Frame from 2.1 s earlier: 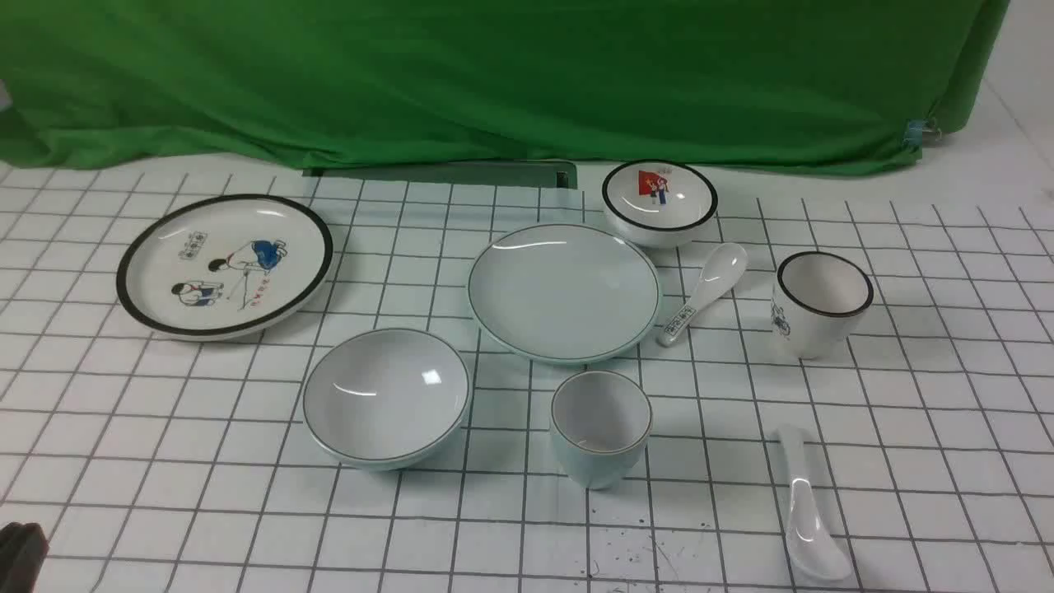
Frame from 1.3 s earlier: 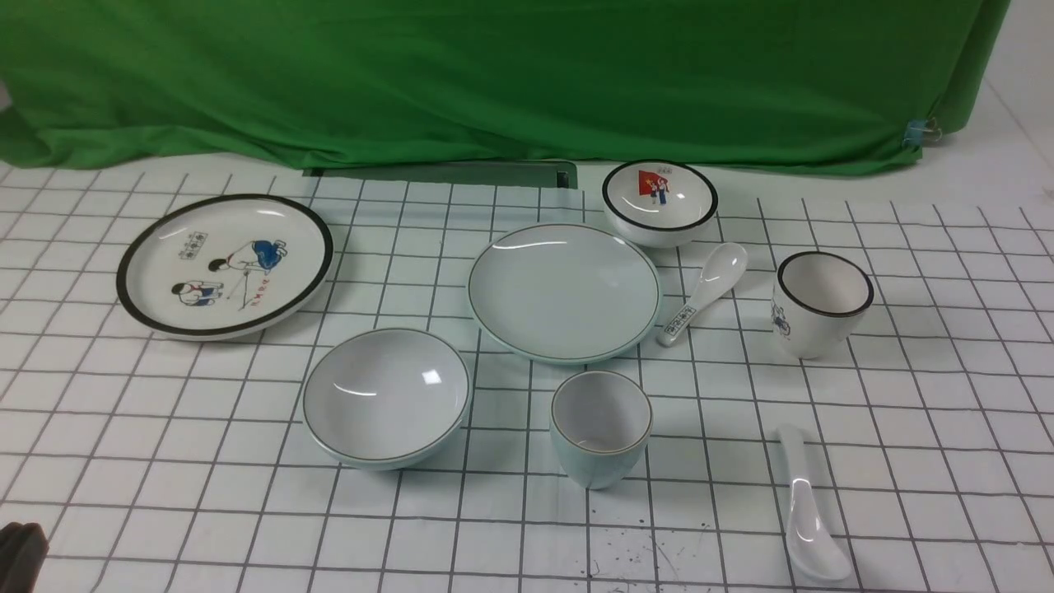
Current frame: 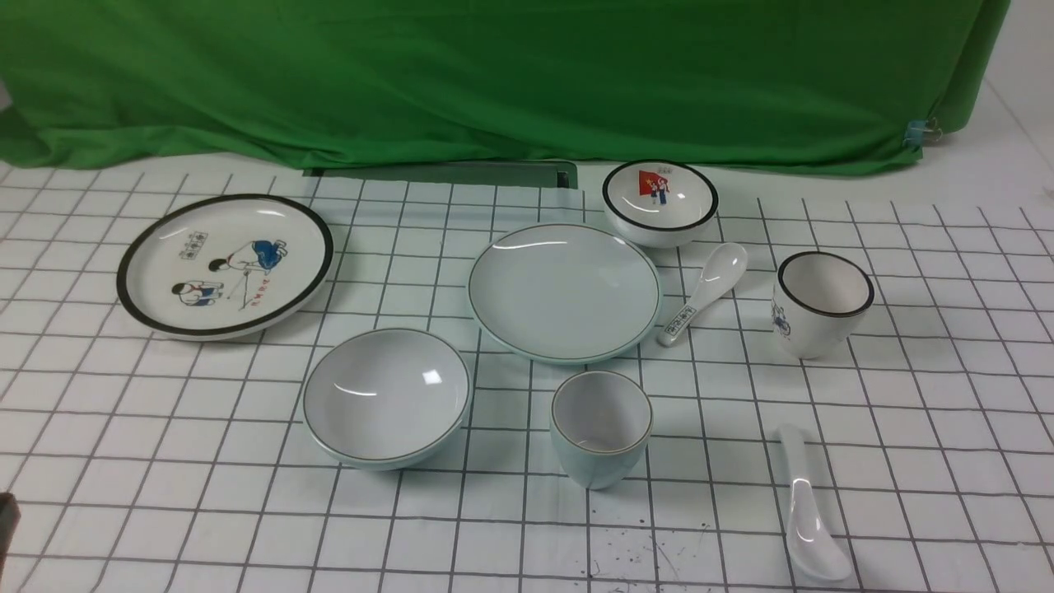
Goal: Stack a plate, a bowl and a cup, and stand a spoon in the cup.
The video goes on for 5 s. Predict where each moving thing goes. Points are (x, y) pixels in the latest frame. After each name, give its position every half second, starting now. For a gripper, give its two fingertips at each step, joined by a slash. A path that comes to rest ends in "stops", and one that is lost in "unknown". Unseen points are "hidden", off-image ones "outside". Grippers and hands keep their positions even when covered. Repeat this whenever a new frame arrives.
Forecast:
pale blue bowl: (387, 399) (387, 399) (387, 399) (387, 399) (387, 399) (389, 391) (393, 371) (545, 228) (578, 236) (574, 271) (575, 273)
robot's left gripper: outside (4, 487)/(4, 486) (5, 486)/(4, 485) outside (146, 358)/(162, 362) (262, 383)/(339, 398) (326, 389)/(340, 391) (511, 179)/(514, 179) (532, 238)/(537, 237) (508, 206)/(553, 206) (528, 271)/(586, 302)
robot's right gripper: outside outside outside outside (997, 387)/(999, 387) (870, 405)/(871, 403) (846, 373)/(848, 371) (910, 302)/(913, 299) (922, 300)/(924, 297) (919, 297)/(922, 293) (963, 294)/(970, 287)

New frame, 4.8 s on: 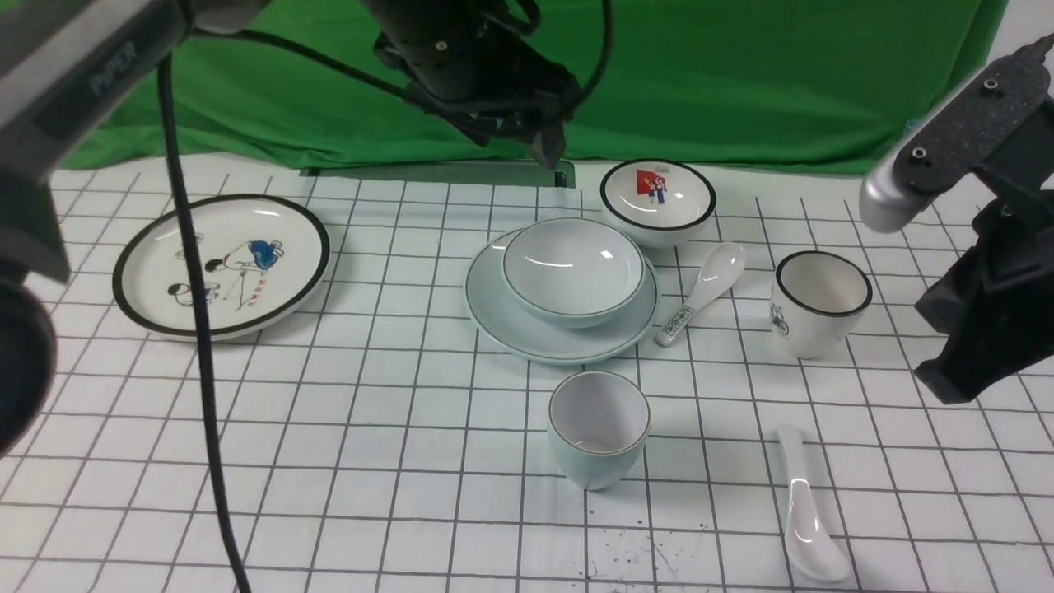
pale blue cup: (599, 428) (599, 428) (601, 375) (592, 285) (580, 249) stops
plain white ceramic spoon: (810, 506) (810, 506) (810, 506) (810, 506) (810, 506) (810, 506) (810, 506) (810, 506) (810, 506) (766, 260) (611, 86)
robot's left gripper: (503, 142)/(563, 163) (534, 371)/(589, 407) (564, 414)/(574, 419) (564, 183)/(568, 185) (555, 240)/(562, 242) (505, 112)/(568, 122) outside (259, 185)/(260, 185) (254, 271)/(254, 272) (263, 242)/(264, 242) (264, 240)/(265, 240)
robot's right gripper: (928, 307)/(934, 301) (998, 276)/(1008, 267) (992, 280)/(1001, 270) (987, 269)/(996, 260) (934, 297)/(942, 288) (919, 318)/(928, 309) (884, 387)/(907, 376) (752, 464)/(806, 443) (755, 471)/(785, 461) (726, 213)/(745, 206) (610, 3)/outside

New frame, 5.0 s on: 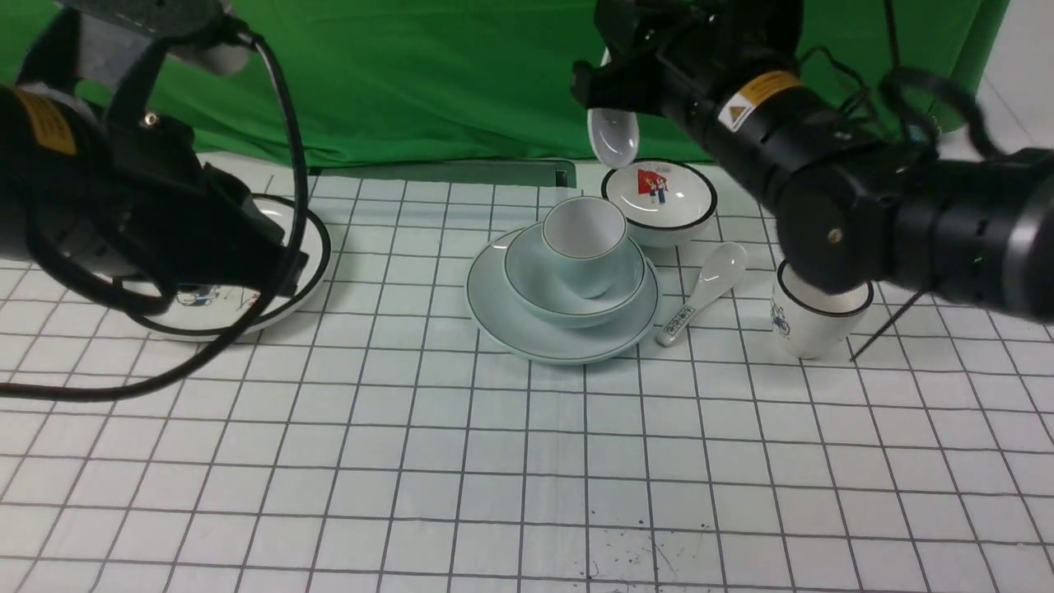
plain white ceramic spoon: (611, 86) (581, 168) (570, 203) (565, 206) stops
robot's left gripper: (264, 240)/(265, 240) (268, 226)/(269, 227) (268, 226)/(269, 226) (244, 215)/(245, 215) outside outside stops
robot's right gripper: (610, 3)/outside (570, 121)/(589, 117) (560, 170)/(586, 160) (608, 46)/(618, 42) outside outside outside outside outside outside outside

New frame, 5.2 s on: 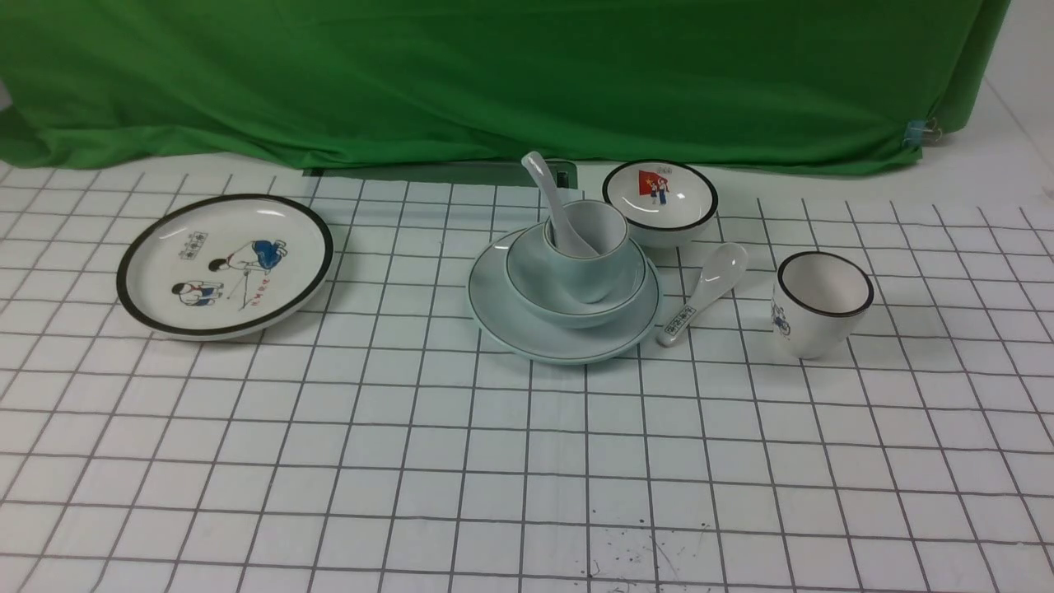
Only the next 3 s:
robot's left gripper: outside outside outside (6, 540)/(8, 540) stops

